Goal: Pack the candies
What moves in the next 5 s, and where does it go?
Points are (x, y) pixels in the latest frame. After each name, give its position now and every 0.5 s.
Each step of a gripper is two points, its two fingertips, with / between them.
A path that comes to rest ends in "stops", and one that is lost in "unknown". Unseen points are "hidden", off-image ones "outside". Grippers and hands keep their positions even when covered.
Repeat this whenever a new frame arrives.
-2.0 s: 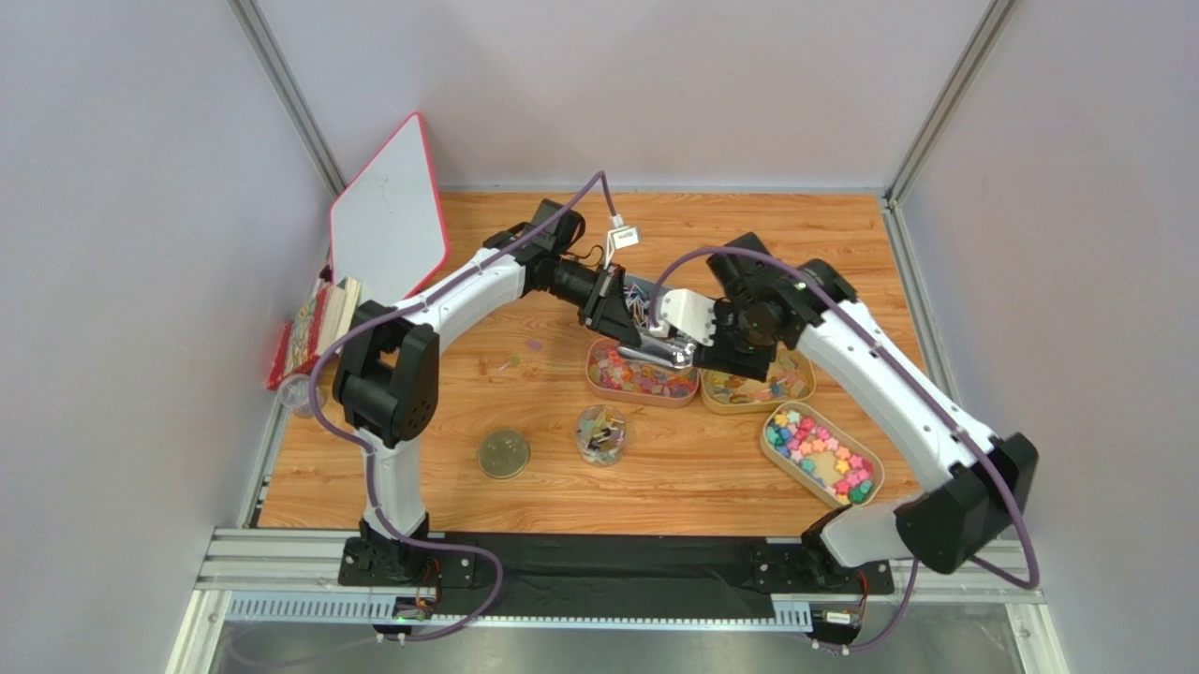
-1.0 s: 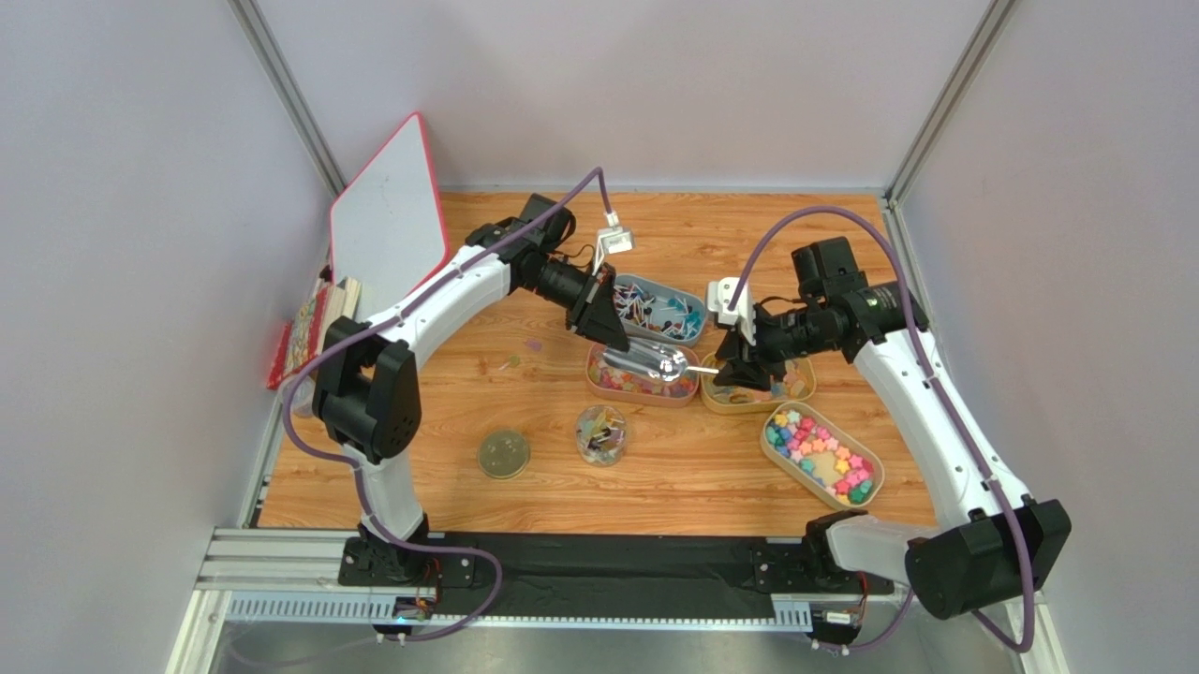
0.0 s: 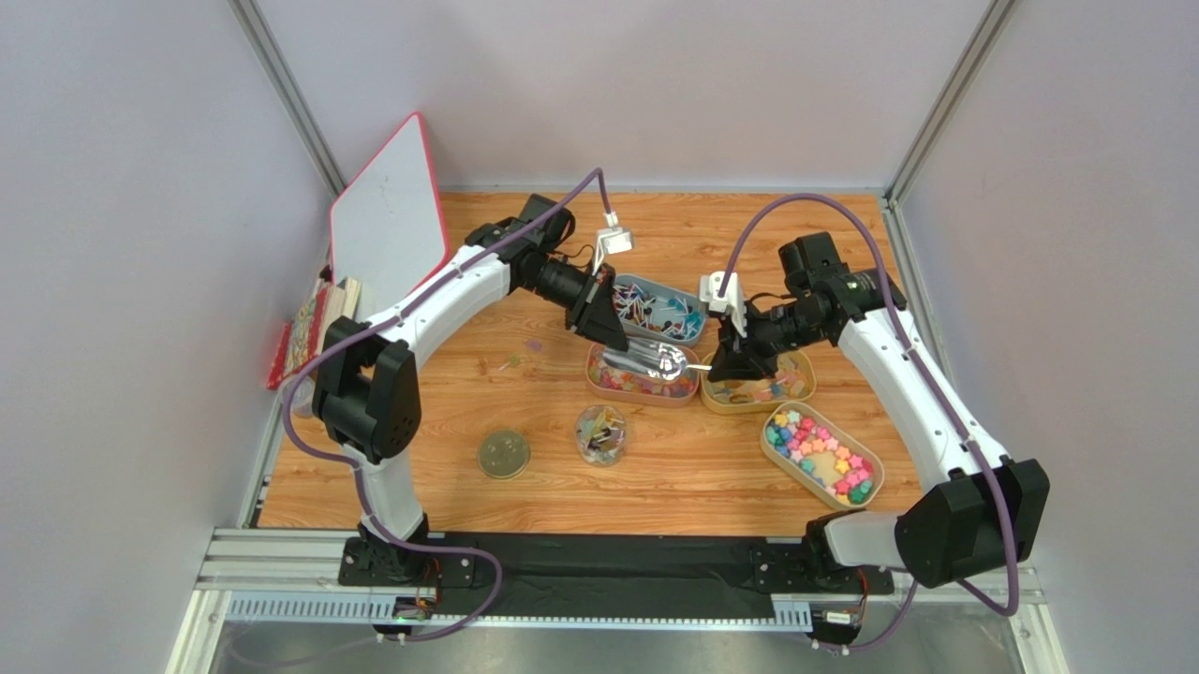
metal scoop: (665, 359) (681, 345) (716, 330) (716, 357) (716, 364) (699, 365) (682, 363) (672, 367) (668, 378) (666, 389) (673, 397)
pink tray of gummy candies: (643, 373) (643, 373) (643, 373) (645, 373) (657, 377) (662, 379) (663, 380) (663, 381) (663, 384) (666, 391) (669, 401)
robot's left gripper: (629, 348)/(629, 348) (600, 330)/(606, 338) (573, 354)/(573, 354) (586, 363)/(586, 363) (599, 385)/(599, 385) (606, 390)/(606, 390) (607, 393)/(607, 393) (607, 388)/(607, 388) (602, 387)/(605, 389) (594, 384)/(602, 392) (584, 347)/(603, 371)
robot's right gripper: (710, 375)/(710, 372) (739, 354)/(739, 352) (763, 317)/(763, 315) (758, 336)/(757, 334) (754, 343)/(753, 341) (744, 347)/(744, 345) (719, 349)/(719, 348) (709, 362)/(709, 360) (705, 374)/(705, 373) (716, 398)/(716, 397) (727, 402)/(727, 401)

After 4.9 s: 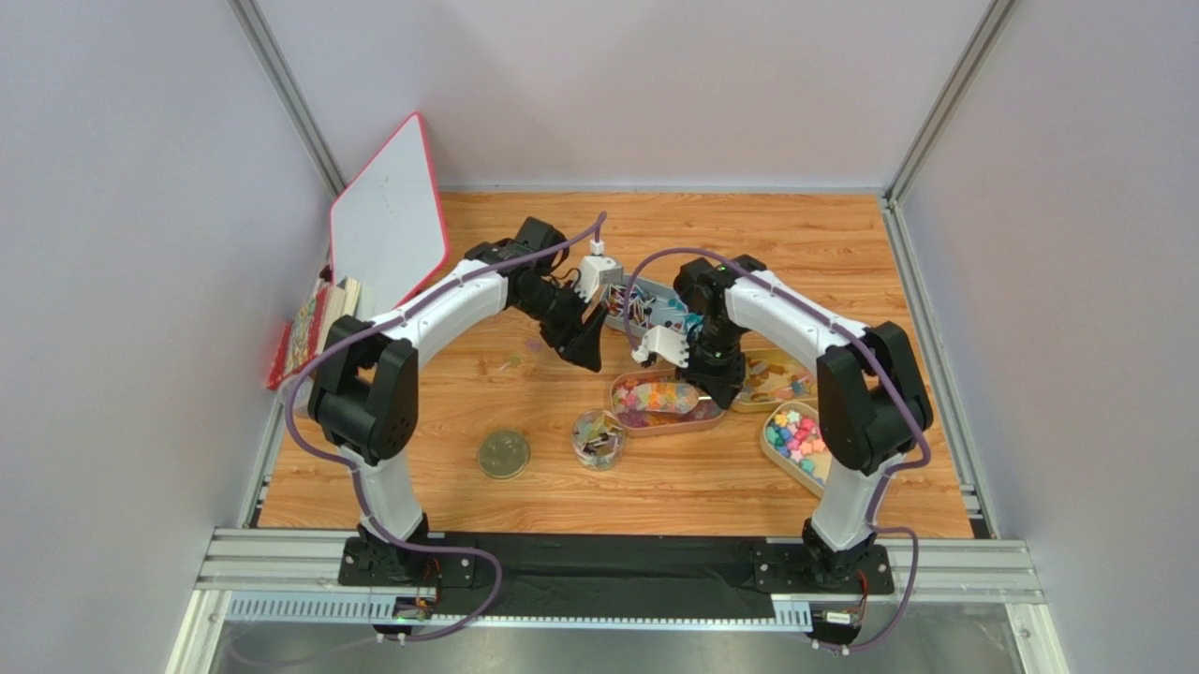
metal scoop: (673, 397) (674, 399) (661, 405) (647, 411) (636, 412) (626, 416) (622, 419) (620, 419) (614, 419) (611, 419) (767, 336)
robot's left gripper: (586, 351)/(601, 370) (575, 336)/(597, 365) (551, 315)/(579, 347) (531, 319)/(561, 355) (526, 317)/(557, 355) (526, 316)/(557, 354) (527, 314)/(558, 351) (527, 314)/(558, 351) (528, 314)/(559, 351) (528, 314)/(559, 351) (518, 285)/(553, 323)
robot's right gripper: (726, 403)/(726, 401) (728, 407)/(728, 405) (714, 392)/(714, 390) (703, 392)/(703, 391) (696, 380)/(695, 378) (687, 378)/(687, 376) (696, 383)/(695, 381) (703, 375)/(703, 374) (685, 375)/(684, 373) (696, 373)/(696, 371) (825, 347)/(826, 346)

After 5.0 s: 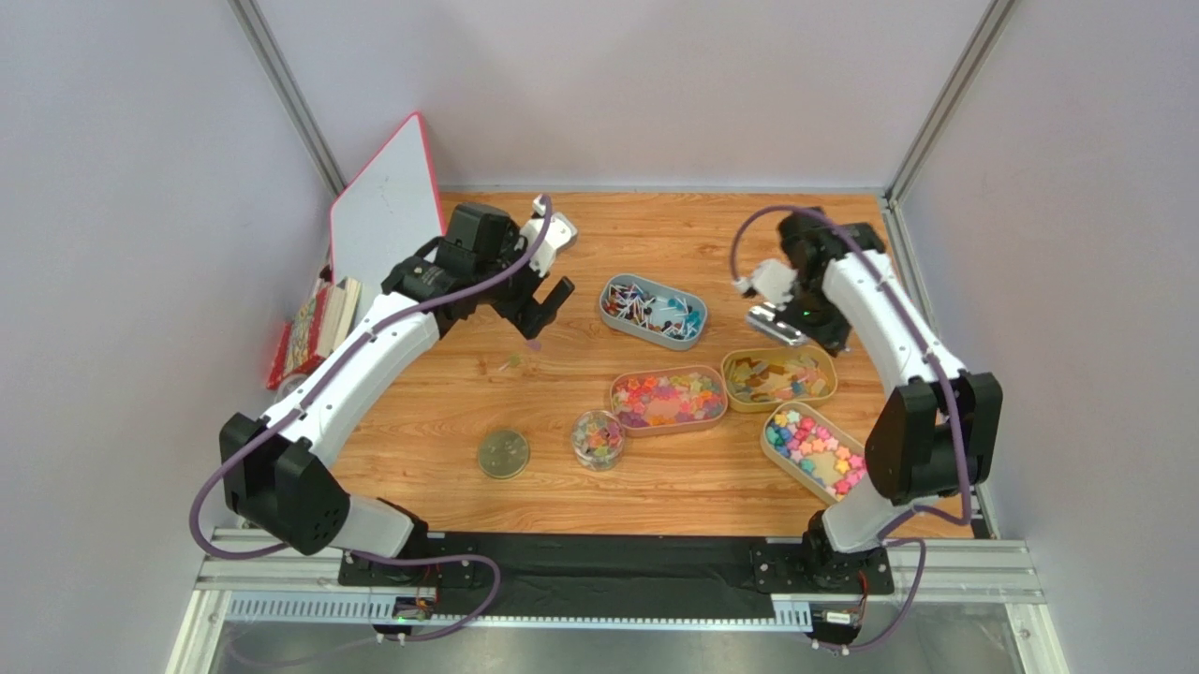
metal scoop: (783, 328) (817, 307) stops
round gold lid: (504, 453) (504, 453) (504, 453) (504, 453) (504, 453) (504, 453) (504, 453) (504, 453) (504, 453) (507, 450) (537, 424)
robot's left gripper: (517, 278)/(553, 317) (524, 275)/(560, 309) (511, 221)/(551, 262) (453, 298)/(492, 346) (377, 325)/(432, 361) (319, 337)/(384, 338) (321, 332)/(386, 332) (324, 332)/(389, 331) (330, 333)/(394, 332) (333, 339)/(396, 338) (341, 344)/(403, 347)
robot's right gripper: (835, 350)/(836, 348) (845, 338)/(846, 338) (826, 339)/(860, 327) (732, 359)/(746, 308) (605, 423)/(584, 374) (538, 479)/(506, 435) (513, 465)/(484, 422) (531, 474)/(500, 433) (529, 473)/(498, 433) (529, 472)/(504, 435) (541, 446)/(521, 405)

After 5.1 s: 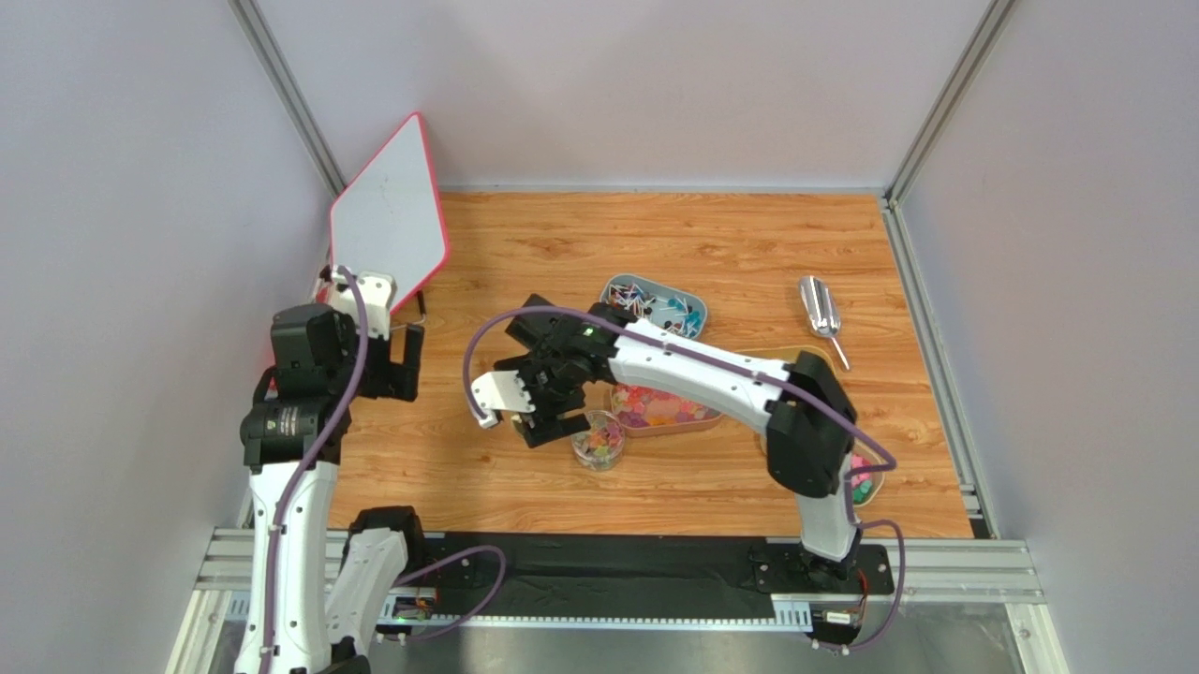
round gold lid: (549, 414) (627, 410) (615, 418) (602, 427) (598, 428) (598, 427) (595, 427) (594, 427) (594, 427) hidden (594, 431)
robot's left gripper: (357, 352)/(416, 363) (432, 395)/(467, 431) (438, 388)/(471, 426) (437, 385)/(471, 423) (437, 384)/(471, 423) (437, 383)/(471, 422) (437, 383)/(471, 422) (438, 385)/(472, 424) stops
robot's right gripper: (557, 432)/(537, 388) (643, 437)/(628, 393) (618, 438)/(603, 395) (619, 451)/(602, 409) (613, 449)/(595, 408) (617, 445)/(600, 403) (612, 442)/(596, 400) (612, 450)/(592, 401) (607, 443)/(589, 393) (626, 451)/(607, 400) (595, 414)/(595, 414)

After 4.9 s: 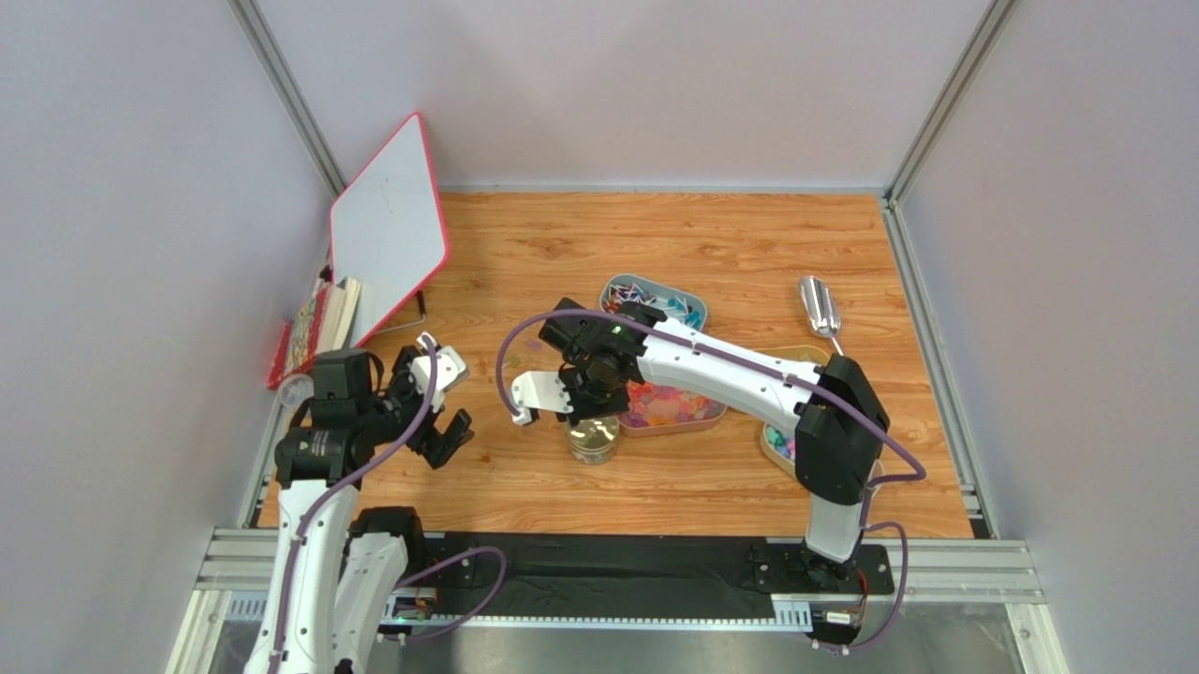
pink tray of gummy candies: (669, 401) (669, 401) (669, 401) (669, 401) (669, 401) (669, 399) (685, 389) (704, 374) stops
yellow tray of candies: (779, 378) (779, 378) (779, 378) (779, 378) (779, 378) (781, 377) (799, 373) (813, 371) stops
round gold lid: (594, 431) (592, 431) (590, 427) (590, 427) (592, 425) (594, 425) (623, 427) (669, 419) (674, 417) stops
clear candy jar: (594, 436) (592, 436) (590, 434) (590, 434) (592, 433) (594, 431) (623, 432) (669, 425) (673, 423) stops
robot's left gripper: (439, 392)/(472, 433) (436, 392)/(470, 434) (500, 403)/(515, 454) (549, 392)/(564, 440) (556, 402)/(580, 443) (576, 419)/(593, 462) (631, 410)/(640, 458) (682, 405)/(691, 452) (686, 407)/(694, 450) stops
robot's right gripper: (600, 414)/(600, 413) (589, 437)/(589, 437) (640, 333)/(657, 286) (698, 326)/(732, 283) (696, 323)/(729, 279) (701, 333)/(731, 289) (718, 385)/(741, 343) (721, 403)/(728, 356) (710, 448)/(695, 398) (697, 431)/(682, 381) (702, 443)/(686, 393)

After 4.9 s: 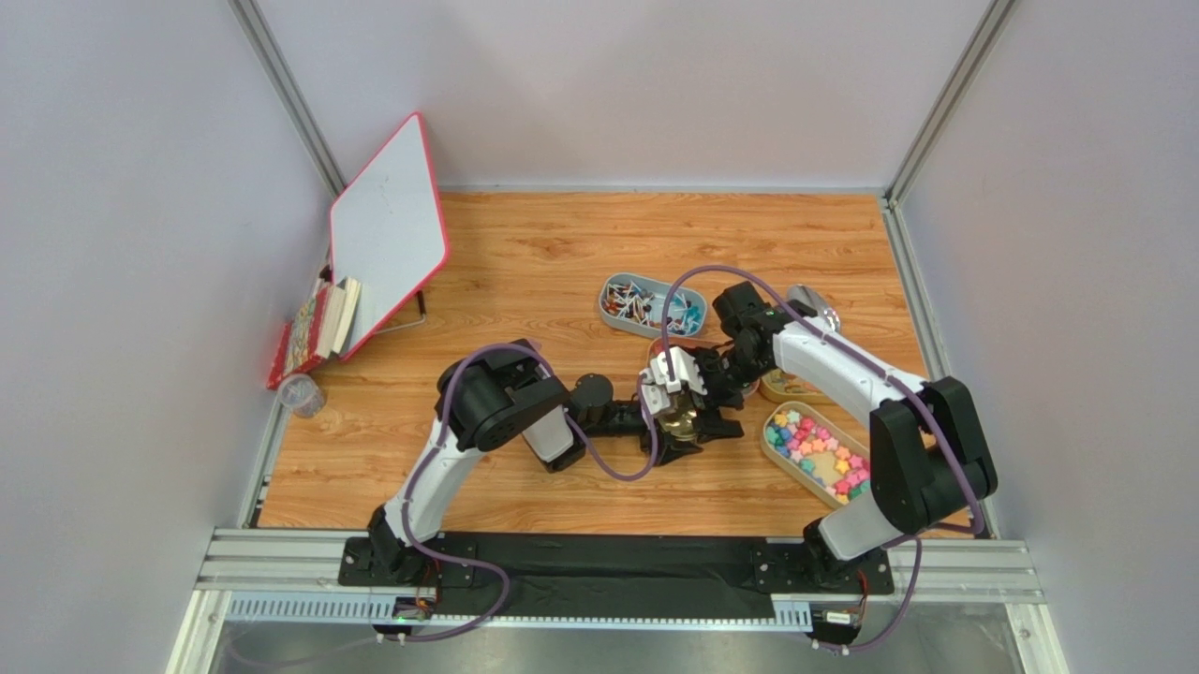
round gold lid: (682, 417) (686, 421) (689, 417) (688, 413) (685, 414) (682, 412) (682, 410) (687, 407) (692, 405) (699, 406) (702, 404)
clear candy jar: (680, 423) (684, 427) (687, 422) (686, 418) (684, 419) (682, 417) (682, 415) (685, 413) (690, 411) (697, 411) (701, 410)
robot's right gripper: (700, 442)/(683, 392) (719, 460)/(707, 407) (731, 452)/(727, 400) (712, 425)/(698, 374) (703, 440)/(682, 390) (696, 436)/(679, 386) (698, 435)/(684, 388) (703, 433)/(691, 383) (714, 433)/(703, 382) (741, 454)/(734, 402) (736, 414)/(730, 362)

